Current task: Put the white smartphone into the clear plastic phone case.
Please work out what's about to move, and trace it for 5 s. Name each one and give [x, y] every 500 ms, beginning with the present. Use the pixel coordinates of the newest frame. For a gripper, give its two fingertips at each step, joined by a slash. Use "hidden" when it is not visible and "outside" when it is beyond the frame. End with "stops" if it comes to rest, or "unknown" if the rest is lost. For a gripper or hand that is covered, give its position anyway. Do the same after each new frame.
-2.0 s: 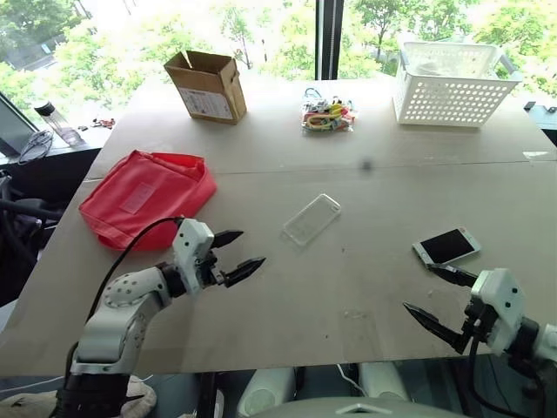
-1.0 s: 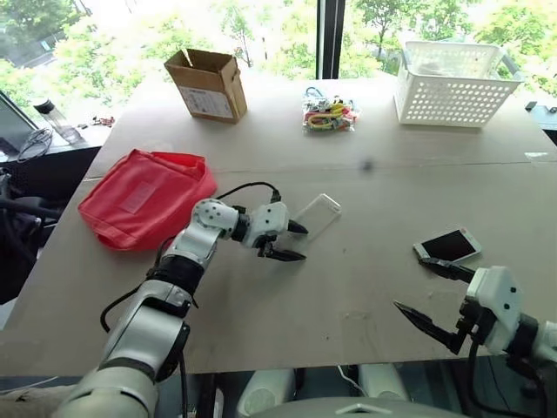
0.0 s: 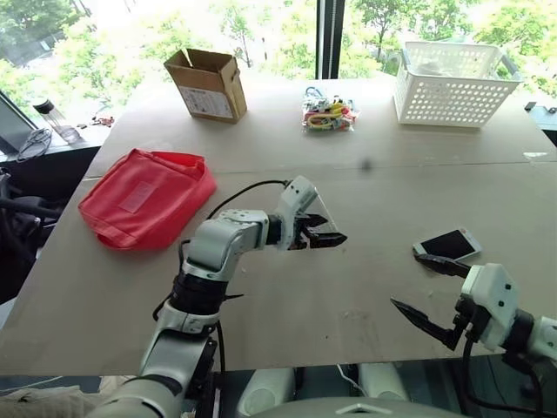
clear plastic phone case: [318, 212] [318, 215] [307, 216] [308, 228] [324, 232] [328, 233] [329, 233] [325, 232] [317, 232] [311, 233] [312, 233]
white smartphone: [446, 246] [451, 248] [446, 246] [448, 247] [448, 247] [447, 246] [449, 247] [442, 244] [430, 240] [413, 235] [396, 236]
left gripper: [329, 220]/[347, 238] [315, 210]/[311, 244] [308, 226]/[307, 231] [321, 235]/[323, 240] [338, 233]/[344, 249] [341, 219]/[352, 254] [338, 209]/[352, 243] [336, 204]/[350, 241] [333, 201]/[348, 240] [326, 202]/[342, 240] [322, 200]/[340, 239]
right gripper: [413, 256]/[390, 299] [413, 254]/[390, 297] [415, 260]/[390, 301] [411, 250]/[388, 293] [414, 244]/[390, 284] [430, 241]/[404, 272] [452, 235]/[430, 257] [446, 230]/[428, 248] [429, 225]/[411, 240] [419, 223]/[396, 231] [400, 219]/[382, 238]

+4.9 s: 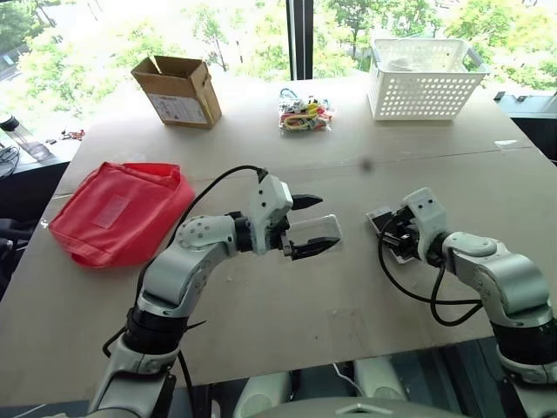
clear plastic phone case: [311, 233] [316, 234] [322, 235] [322, 236] [319, 236] [316, 236] stops
white smartphone: [395, 234] [400, 242] [405, 249] [393, 248] [365, 240] [336, 232] [323, 229] [323, 232] [324, 235] stops
left gripper: [323, 200]/[340, 239] [320, 201]/[338, 239] [318, 202]/[335, 240] [308, 207]/[326, 245] [289, 219]/[307, 257] [270, 232]/[289, 269] [261, 237]/[280, 273] [258, 238]/[277, 276] [263, 237]/[283, 275] [263, 236]/[284, 272] [269, 235]/[290, 271]
right gripper: [399, 218]/[381, 236] [404, 226]/[386, 244] [410, 234]/[391, 252] [399, 234]/[382, 253] [370, 227]/[359, 249] [341, 220]/[336, 245] [328, 218]/[324, 244] [327, 221]/[324, 246] [327, 222]/[323, 249] [326, 223]/[321, 250] [325, 223]/[319, 252]

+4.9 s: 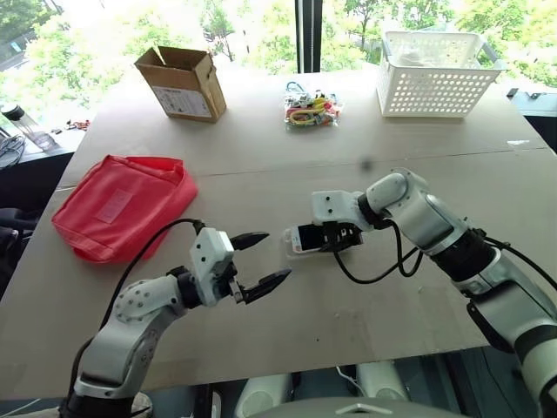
left gripper: [270, 234]/[292, 270] [263, 238]/[284, 275] [257, 242]/[277, 280] [256, 241]/[276, 278] [256, 239]/[275, 275] [255, 238]/[274, 273] [255, 237]/[275, 270] [253, 242]/[272, 276] [250, 247]/[269, 281] [248, 251]/[267, 284] [247, 252]/[266, 286]
right gripper: [326, 224]/[319, 251] [324, 222]/[319, 255] [322, 220]/[320, 259] [316, 225]/[315, 254] [308, 232]/[307, 249] [300, 238]/[300, 243] [300, 242]/[300, 247] [302, 247]/[302, 252] [303, 253]/[303, 258] [299, 250]/[299, 255] [297, 247]/[297, 252]

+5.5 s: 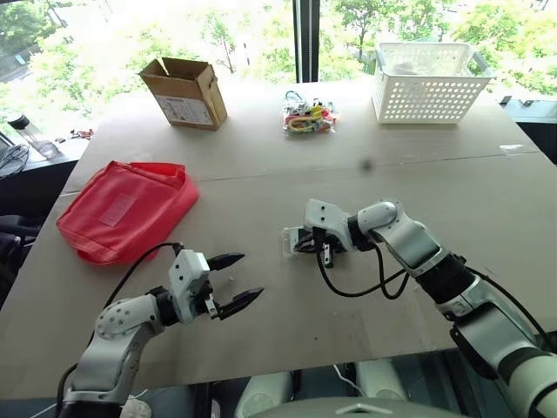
left gripper: [245, 254]/[265, 288] [261, 253]/[269, 268] [274, 249]/[276, 254] [278, 247]/[279, 251] [280, 246]/[282, 250] [282, 246]/[284, 249] [289, 244]/[291, 248] [296, 242]/[297, 247] [301, 241]/[303, 246] [301, 246]/[302, 249] [301, 248]/[303, 252]
right gripper: [295, 245]/[294, 249] [335, 231]/[334, 235] [362, 226]/[362, 230] [360, 226]/[360, 230] [353, 227]/[352, 230] [347, 228]/[346, 232] [342, 229]/[341, 233] [337, 229]/[336, 234] [333, 230]/[332, 234] [331, 234]/[330, 239] [330, 236]/[329, 241]

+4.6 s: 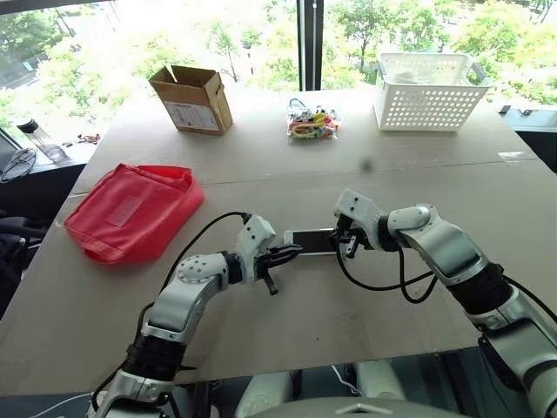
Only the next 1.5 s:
left gripper: [301, 246]/[302, 250] [301, 249]/[303, 252] [300, 237]/[302, 241] [259, 189]/[283, 199]
right gripper: [331, 235]/[330, 239] [329, 237]/[328, 241] [342, 217]/[341, 222] [377, 178]/[355, 198]

